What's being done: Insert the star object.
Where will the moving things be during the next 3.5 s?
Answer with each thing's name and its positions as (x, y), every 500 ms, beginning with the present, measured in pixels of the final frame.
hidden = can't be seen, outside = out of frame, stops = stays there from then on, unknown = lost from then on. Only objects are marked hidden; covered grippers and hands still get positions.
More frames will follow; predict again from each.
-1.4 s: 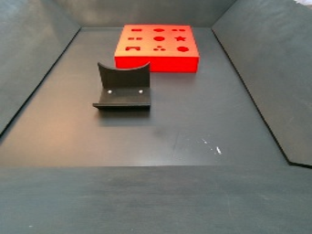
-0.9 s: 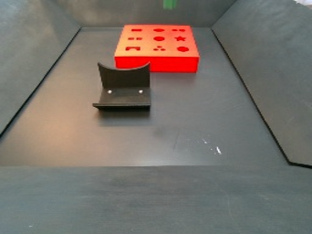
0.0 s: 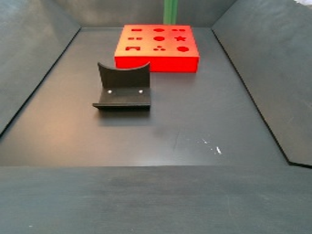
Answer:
green star peg: (170, 12) (172, 15) (178, 16) (179, 17) (180, 18) (181, 19) stops

